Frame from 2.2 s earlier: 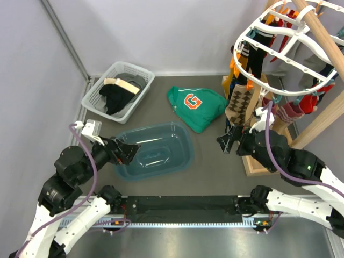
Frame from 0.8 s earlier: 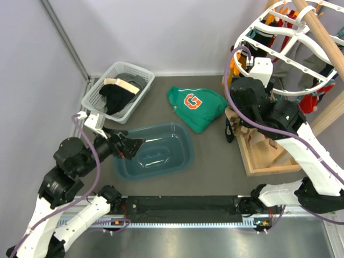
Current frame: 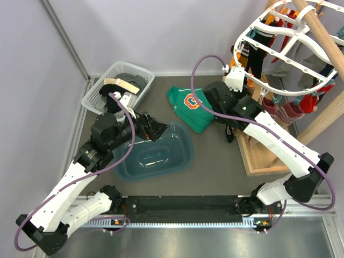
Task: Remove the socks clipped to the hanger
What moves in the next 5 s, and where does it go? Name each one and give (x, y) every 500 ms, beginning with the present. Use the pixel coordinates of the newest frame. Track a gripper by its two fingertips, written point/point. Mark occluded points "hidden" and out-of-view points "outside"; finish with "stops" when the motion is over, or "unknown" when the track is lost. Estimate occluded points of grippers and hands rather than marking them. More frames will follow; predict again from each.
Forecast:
brown argyle sock: (237, 110) (237, 110) (236, 110) hidden hidden (237, 115) (238, 115) (244, 117) (247, 116) (249, 115) (250, 115)
brown argyle sock: hidden hidden (248, 118) hidden hidden (250, 121) hidden hidden hidden (259, 123) (260, 122)
robot's left gripper: (155, 118)/(170, 124) (155, 118)/(169, 124) (167, 100)/(181, 106) (154, 107)/(170, 112) (150, 111)/(165, 116) (173, 91)/(188, 96) (214, 84)/(229, 91) (242, 78)/(258, 86) (248, 82)/(262, 90) (226, 90)/(242, 102) (231, 106)/(244, 122)
robot's right gripper: (225, 98)/(239, 100) (232, 105)/(247, 106) (241, 105)/(256, 106) (226, 99)/(241, 103) (243, 100)/(244, 101) (241, 108)/(241, 108) (239, 112)/(239, 112) (244, 114)/(244, 114) (248, 114)/(248, 114) (251, 111)/(251, 111) (249, 111)/(249, 111)

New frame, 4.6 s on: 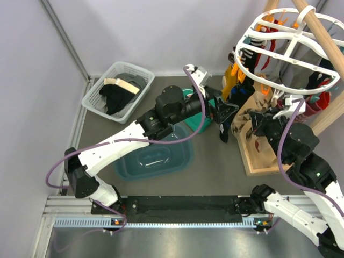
brown argyle sock: (250, 114) (249, 116) (248, 119) (246, 122) (243, 125) (239, 127) (235, 128) (233, 127) (233, 128) (231, 128) (207, 139)
robot's left gripper: (223, 93)/(238, 107) (236, 113)/(245, 126) (241, 127)/(241, 127) (242, 130)/(242, 130) (238, 133)/(238, 133) (237, 135)/(237, 135) (233, 138)/(233, 138) (229, 139)/(229, 139) (229, 139)/(229, 139) (228, 141)/(228, 141) (213, 135)/(213, 135)
robot's right gripper: (251, 110)/(251, 110) (248, 111)/(248, 111) (264, 101)/(274, 103) (249, 93)/(263, 96) (246, 94)/(264, 98) (241, 92)/(262, 97) (241, 87)/(262, 93) (240, 83)/(260, 91) (243, 82)/(257, 89) (253, 83)/(254, 84) (254, 84)/(254, 84)

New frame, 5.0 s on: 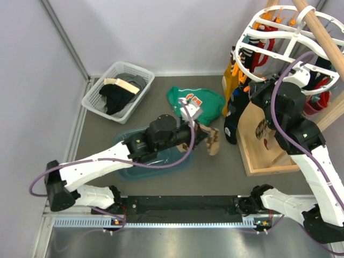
brown argyle sock: (204, 140) (162, 147) (157, 155) (155, 158) stops
brown argyle sock: (264, 123) (260, 124) (261, 122) (261, 121) (261, 121) (259, 119) (254, 119) (251, 119) (249, 119) stops
black sock with blue marks: (234, 113) (232, 112) (233, 111) (232, 110) (231, 109) (232, 109) (234, 116) (235, 114) (232, 106) (229, 103) (228, 102)
white round clip hanger: (293, 49) (290, 50) (289, 51) (286, 50) (283, 50) (282, 52) (294, 49) (297, 48) (294, 50) stops
robot's left gripper: (209, 132)/(209, 132) (159, 137)/(159, 137) (154, 144)/(169, 146) (182, 118)/(197, 125) (233, 116)/(247, 130) (248, 122)/(261, 137) (252, 130)/(252, 130) (247, 127)/(247, 127) (245, 134)/(245, 134) stops
robot's right gripper: (254, 84)/(254, 84) (254, 85)/(255, 85) (252, 84)/(253, 85) (245, 81)/(245, 81) (244, 80)/(245, 80) (245, 81)/(246, 81) (238, 90)/(247, 95) (263, 97)/(275, 102) (263, 99)/(273, 105) (256, 92)/(264, 98) (257, 90)/(267, 96)

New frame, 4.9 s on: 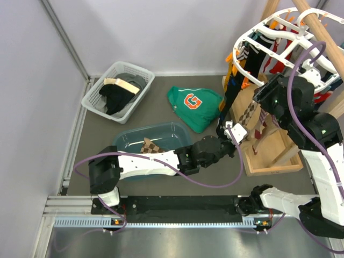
brown argyle sock: (247, 118) (249, 118) (249, 118) (250, 119) (252, 120) (253, 121) (255, 121) (256, 121) (256, 122) (255, 123) (254, 125)
black sock with blue marks: (228, 102) (228, 101) (228, 101) (228, 103) (229, 104) (230, 105) (233, 107) (235, 109) (233, 108) stops
robot's left gripper: (244, 135)/(244, 135) (247, 135)/(247, 135) (246, 136)/(246, 136) (248, 136)/(248, 136) (250, 138)/(250, 138) (250, 138)/(250, 138) (250, 138)/(250, 138) (250, 139)/(250, 139) (250, 141)/(250, 141) stops
robot's right gripper: (257, 90)/(267, 96) (258, 89)/(268, 95) (258, 89)/(268, 95) (257, 88)/(267, 94) (259, 88)/(269, 94) (260, 89)/(271, 95) (264, 90)/(274, 96) (268, 89)/(279, 95) (269, 91)/(278, 96) (265, 93)/(275, 99) (263, 93)/(270, 97)

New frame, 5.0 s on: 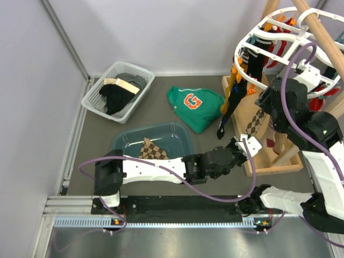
brown argyle sock: (255, 125) (221, 137) (191, 148) (178, 153) (164, 158) (161, 158) stops
black sock with blue marks: (232, 106) (233, 110) (234, 112) (234, 112) (234, 112) (235, 115) (234, 117) (231, 118) (231, 122) (233, 124) (233, 121)
white round clip hanger: (294, 51) (293, 52) (293, 53) (295, 55) (296, 56) stops
robot's left gripper: (252, 143)/(252, 143) (240, 147)/(240, 147) (181, 140)/(181, 140) (158, 140)/(176, 145) (205, 123)/(221, 135) (223, 122)/(237, 133) (233, 125)/(233, 125) (227, 131)/(227, 131) (225, 139)/(225, 139) (227, 144)/(227, 144) (228, 141)/(228, 141)
robot's right gripper: (262, 93)/(271, 98) (270, 95)/(270, 95) (272, 96)/(273, 96) (272, 98)/(272, 98) (270, 99)/(270, 99) (273, 100)/(273, 100) (274, 101)/(274, 101) (275, 102)/(281, 104) (274, 104)/(289, 109) (269, 109)/(286, 111) (277, 108)/(295, 111)

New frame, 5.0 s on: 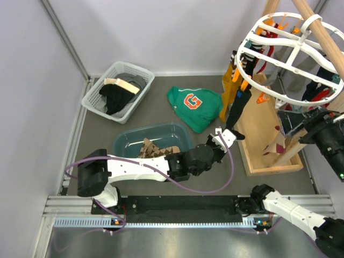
black sock with blue marks: (233, 120) (231, 117) (226, 114) (221, 111) (219, 109) (218, 107) (219, 106) (222, 111) (225, 117) (229, 122) (231, 124)
robot's left gripper: (228, 140)/(228, 140) (229, 137)/(229, 137) (225, 132)/(225, 132) (221, 128)/(221, 128) (219, 124)/(219, 124) (217, 122)/(217, 122) (218, 122)/(218, 122) (222, 126)/(222, 126) (227, 134)/(227, 134) (230, 140)/(230, 140) (232, 143)/(232, 143)
robot's right gripper: (278, 109)/(296, 111) (293, 108)/(309, 110) (297, 108)/(314, 110) (298, 108)/(315, 110) (302, 108)/(319, 111) (305, 108)/(322, 111) (301, 108)/(318, 111) (294, 108)/(312, 111) (285, 108)/(304, 111) stops

